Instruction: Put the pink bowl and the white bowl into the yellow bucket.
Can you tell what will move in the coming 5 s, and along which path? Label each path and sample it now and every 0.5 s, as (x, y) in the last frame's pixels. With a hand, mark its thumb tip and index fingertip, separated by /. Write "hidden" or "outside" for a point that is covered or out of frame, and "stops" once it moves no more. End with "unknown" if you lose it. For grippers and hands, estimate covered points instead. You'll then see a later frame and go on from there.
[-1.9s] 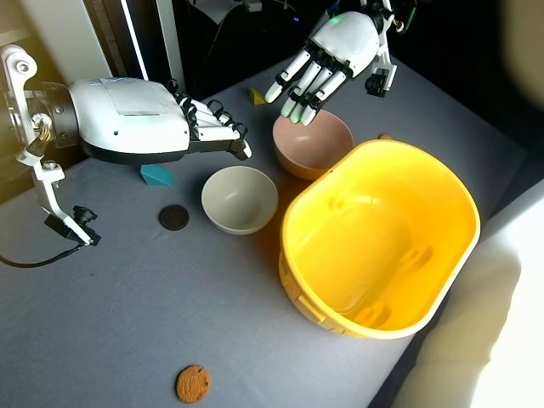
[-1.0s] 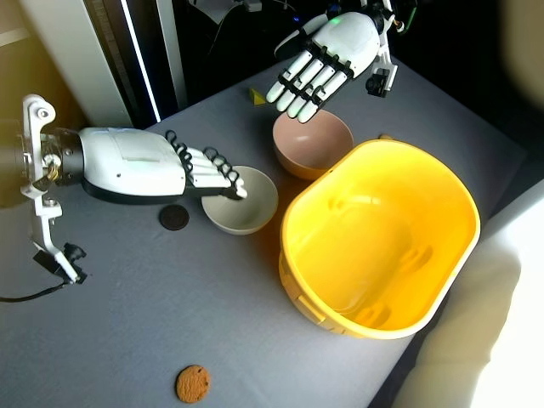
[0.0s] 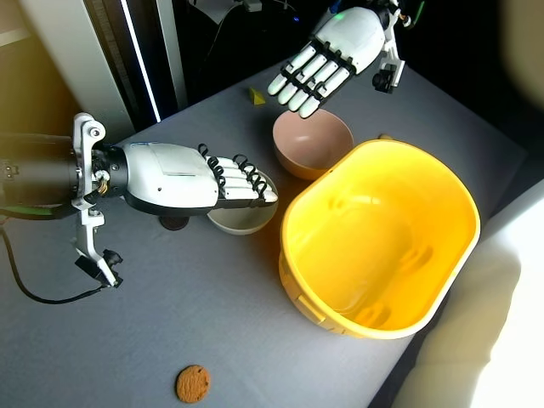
left robot hand: (208, 201)/(275, 200) (197, 220)/(273, 204) (200, 220)/(272, 207) (204, 219)/(271, 209) (209, 221)/(274, 214) (210, 219)/(272, 214) (207, 214)/(268, 211) (208, 220)/(270, 220) (207, 218)/(267, 218) (205, 220)/(258, 222) (201, 224)/(233, 229)
right robot hand: (299, 61)/(270, 92) (304, 66)/(271, 96) (313, 85)/(277, 117) (322, 101)/(285, 131) (326, 109)/(289, 137) (325, 109)/(287, 139) (325, 109)/(287, 139) (324, 109)/(287, 139) (324, 109)/(286, 139) (323, 109)/(289, 138) (322, 110)/(296, 132)

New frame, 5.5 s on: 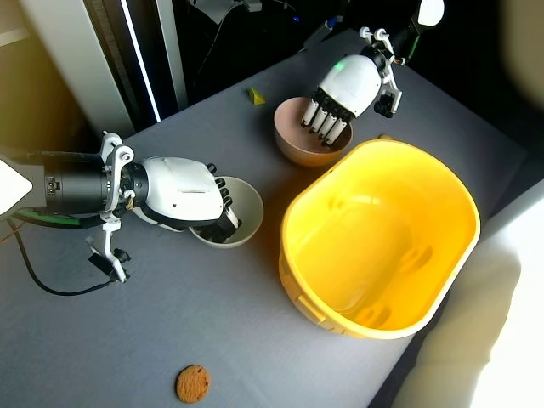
white bowl: (224, 212) (222, 212) (232, 208) (243, 198) (253, 186) (262, 174) (281, 160) (310, 168) (347, 186) (397, 221) (408, 268)
pink bowl: (313, 132) (312, 132) (307, 131) (310, 125) (320, 114) (330, 103) (357, 94) (376, 89) (397, 93) (390, 120) (396, 151)
left robot hand: (196, 229)/(207, 237) (192, 227)/(203, 235) (196, 219)/(216, 227) (204, 210)/(230, 216) (212, 201)/(242, 204) (219, 193)/(254, 192) (239, 187)/(274, 179) (267, 201)/(305, 186) (298, 218)/(339, 198) (336, 248)/(385, 237) (341, 286)/(390, 297)
right robot hand: (320, 111)/(303, 125) (319, 111)/(303, 126) (319, 103)/(305, 116) (326, 91)/(312, 103) (337, 78)/(324, 89) (347, 65)/(336, 76) (369, 53)/(359, 64) (385, 46)/(375, 57) (399, 49)/(389, 62) (399, 73)/(388, 86) (407, 99)/(394, 114)

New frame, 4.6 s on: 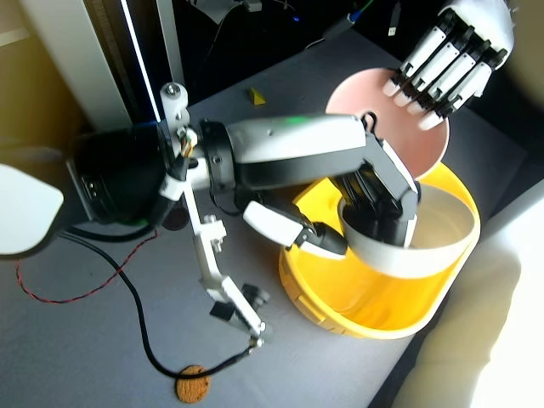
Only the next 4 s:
white bowl: (408, 229) (408, 278) (395, 268) (389, 271) (376, 273) (344, 285) stops
pink bowl: (387, 127) (399, 157) (415, 165) (420, 165) (410, 176) (380, 213) (383, 218) stops
left robot hand: (344, 255)/(395, 247) (340, 294)/(388, 309) (338, 278)/(375, 304) (336, 273)/(372, 302) (337, 265)/(390, 285) (343, 228)/(407, 230) (305, 173)/(364, 160) (260, 142)/(315, 126) (231, 127)/(284, 111)
right robot hand: (399, 78)/(388, 92) (410, 104)/(396, 120) (425, 108)/(414, 127) (429, 107)/(418, 127) (416, 98)/(412, 129) (360, 80)/(376, 118) (297, 41)/(291, 91) (271, 30)/(258, 82) (261, 28)/(246, 80)

